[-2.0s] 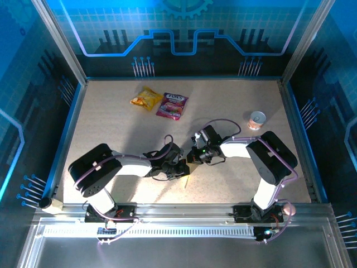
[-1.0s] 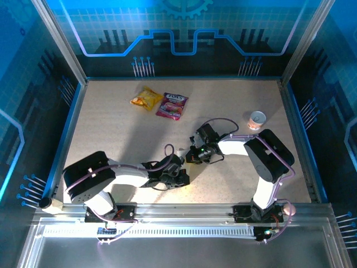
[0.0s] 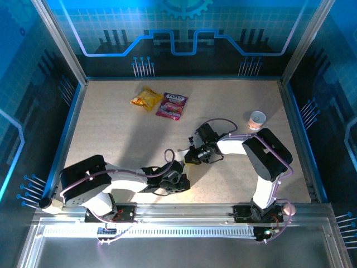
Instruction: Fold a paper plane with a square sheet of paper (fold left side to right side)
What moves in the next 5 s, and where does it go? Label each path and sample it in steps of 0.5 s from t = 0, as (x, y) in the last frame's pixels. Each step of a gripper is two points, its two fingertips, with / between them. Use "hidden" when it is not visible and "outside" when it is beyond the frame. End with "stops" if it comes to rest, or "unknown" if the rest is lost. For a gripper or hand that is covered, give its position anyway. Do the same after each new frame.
folded paper plane: (185, 165) (184, 165) (184, 165) (184, 165) (184, 165) (184, 165) (184, 165) (184, 165) (184, 164) (186, 161) (189, 158)
robot's left gripper: (189, 187)/(189, 187) (188, 189)/(188, 189) (183, 182)/(183, 182) (183, 184)/(183, 183) (184, 184)/(184, 184) (183, 184)/(183, 184) (183, 184)/(183, 184) (183, 184)/(183, 184) (169, 165)/(178, 163) (148, 165)/(159, 161) (143, 165)/(155, 161)
robot's right gripper: (186, 163)/(186, 163) (186, 163)/(186, 163) (185, 163)/(186, 163) (185, 163)/(185, 163) (186, 162)/(186, 162) (187, 171)/(187, 171) (186, 171)/(187, 171) (189, 161)/(189, 161) (191, 158)/(200, 158) (179, 163)/(191, 161) (192, 159)/(192, 159)

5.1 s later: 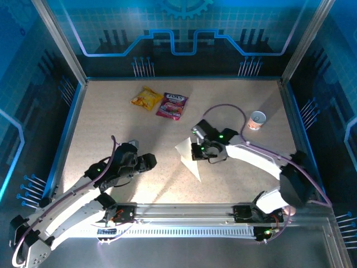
folded paper plane: (189, 157) (177, 153) (189, 152) (194, 152) (195, 152) (195, 152) (195, 152) (195, 152) (197, 147) (200, 128) (201, 128)
robot's right gripper: (195, 155)/(196, 155) (185, 147)/(185, 147) (196, 151)/(196, 151) (201, 151)/(205, 152) (199, 153)/(207, 154) (192, 157)/(201, 157) (190, 157)/(198, 157) (194, 158)/(197, 158) (194, 154)/(195, 154) (201, 133)/(201, 133) (200, 133)/(203, 133)

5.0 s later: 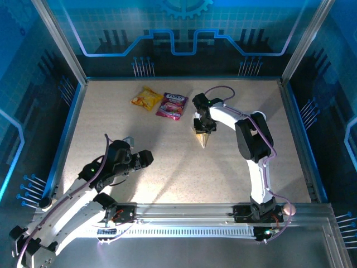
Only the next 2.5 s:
robot's left gripper: (138, 161)/(151, 157) (135, 157)/(148, 152) (127, 147)/(142, 140) (107, 133)/(127, 127) (105, 131)/(125, 128) (113, 127)/(131, 125)
robot's right gripper: (200, 133)/(203, 133) (200, 134)/(206, 135) (205, 132)/(217, 133) (236, 127)/(256, 130) (233, 128)/(252, 127) (231, 125)/(249, 123)

